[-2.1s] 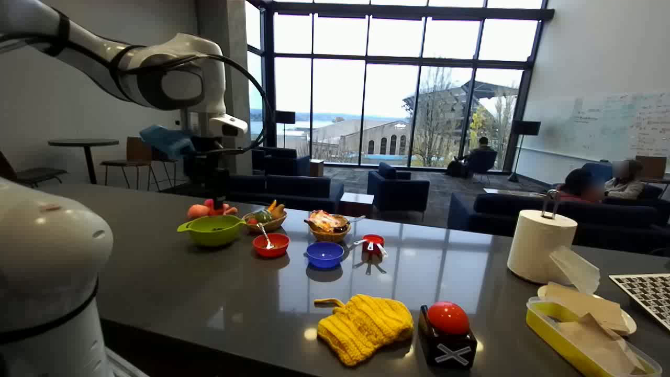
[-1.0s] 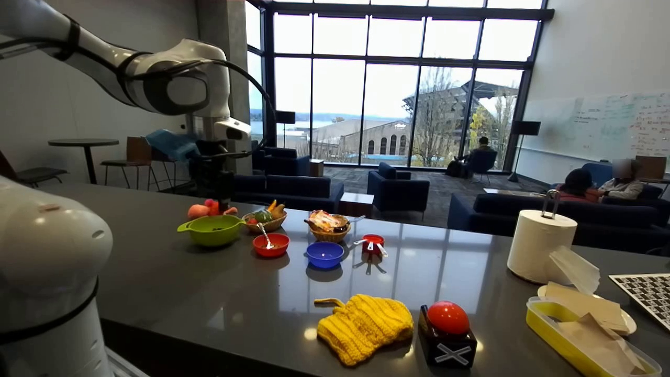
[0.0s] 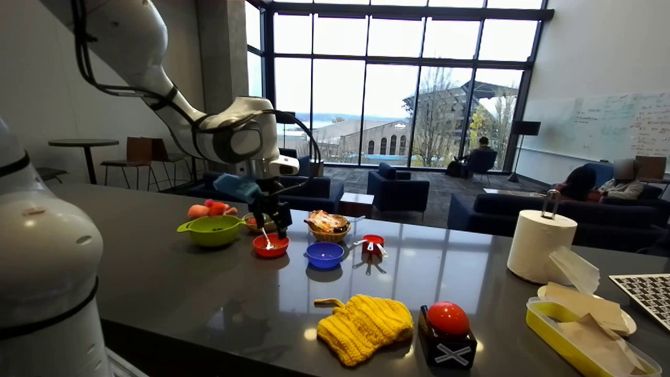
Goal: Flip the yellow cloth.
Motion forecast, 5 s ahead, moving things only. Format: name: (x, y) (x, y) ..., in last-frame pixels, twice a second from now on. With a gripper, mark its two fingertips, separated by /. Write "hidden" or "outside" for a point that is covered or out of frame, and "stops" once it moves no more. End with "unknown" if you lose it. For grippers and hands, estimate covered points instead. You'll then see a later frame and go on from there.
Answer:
gripper: (282, 238)/(262, 228) (318, 252)/(297, 243) (334, 258)/(313, 248) (334, 258)/(313, 248) (343, 269)/(321, 259) (368, 270)/(345, 261) (386, 281)/(362, 271) (399, 291)/(375, 279) (398, 301)/(375, 289) (397, 307)/(377, 296) (389, 307)/(382, 303)

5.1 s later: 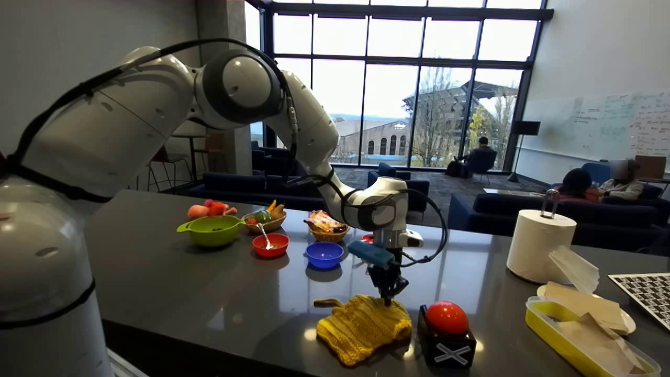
yellow knitted cloth: (364, 328) (367, 320) (370, 300) (360, 273) (340, 247) (322, 246) (308, 259) (304, 272) (298, 291) stops
gripper: (387, 305)/(384, 303) (388, 285)/(387, 285) (383, 257)/(382, 257) (368, 231)/(366, 231) (347, 199)/(345, 199) (324, 188)/(323, 188) (315, 203)/(313, 203) (309, 215)/(307, 215) (298, 236)/(296, 236) stops

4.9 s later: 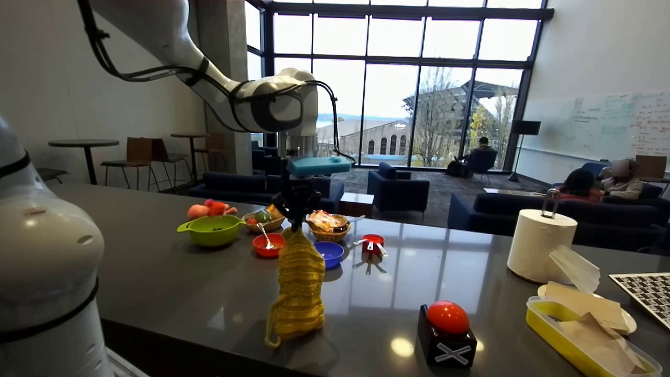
yellow knitted cloth: (298, 288) (291, 301) (280, 305) (267, 308) (257, 307) (249, 308) stops
gripper: (298, 232)/(296, 233) (287, 251)/(285, 251) (263, 258)/(261, 259) (241, 264)/(239, 264) (227, 261)/(226, 262) (243, 259)/(229, 261) (274, 263)/(245, 267) (288, 282)/(256, 284) (295, 297)/(262, 296) (297, 307)/(264, 301) (290, 312)/(259, 301)

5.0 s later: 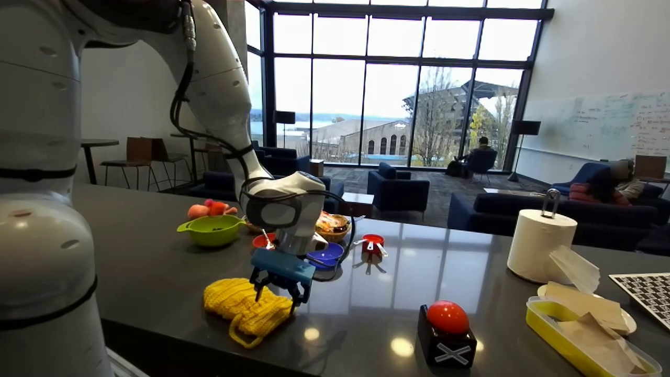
yellow knitted cloth: (249, 308) (249, 308) (249, 308) (249, 308) (249, 308) (251, 305) (257, 299) (266, 292) (278, 281) (290, 267) (301, 249)
gripper: (290, 312)/(259, 301) (282, 310)/(252, 296) (278, 311)/(251, 298) (282, 315)/(256, 301) (277, 314)/(267, 308) (279, 306)/(278, 305) (294, 287)/(293, 287) (301, 266)/(300, 266) (303, 245)/(302, 245) (302, 226)/(301, 226) (304, 204)/(303, 204)

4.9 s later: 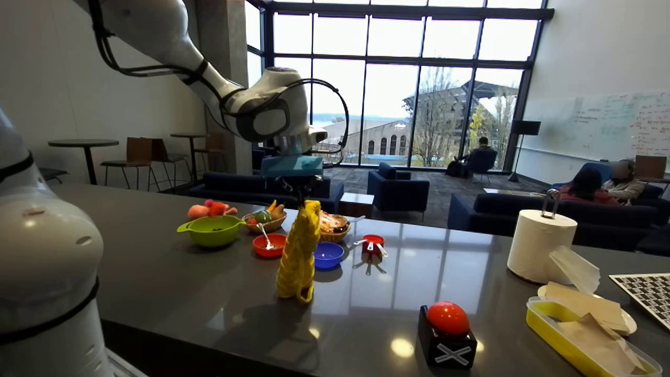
yellow knitted cloth: (299, 252) (305, 240) (316, 240) (329, 251) (330, 261) (327, 266) (318, 270) (310, 273) (303, 276) (291, 280) (284, 284)
gripper: (303, 208)/(302, 208) (309, 193)/(307, 193) (319, 194)/(318, 194) (335, 203)/(334, 203) (342, 214)/(341, 214) (328, 220)/(327, 220) (312, 226)/(311, 227) (299, 228)/(298, 229) (288, 233)/(287, 233) (272, 239)/(271, 239) (259, 250)/(258, 250)

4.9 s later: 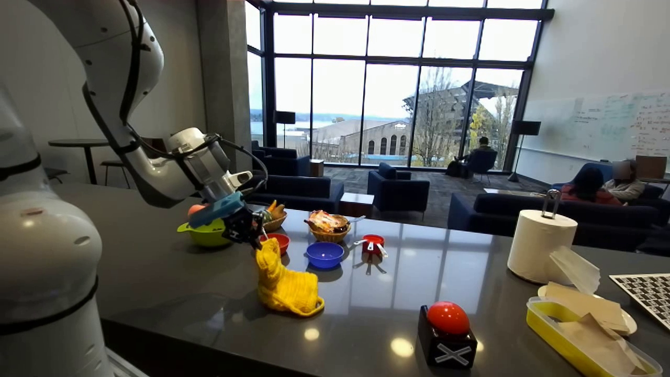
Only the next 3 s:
yellow knitted cloth: (285, 283) (280, 287) (276, 289) (271, 292) stops
gripper: (260, 248)/(259, 249) (249, 258)/(248, 258) (242, 263)/(235, 265) (241, 262)/(219, 267) (252, 256)/(223, 259) (258, 242)/(227, 241) (254, 229)/(220, 224)

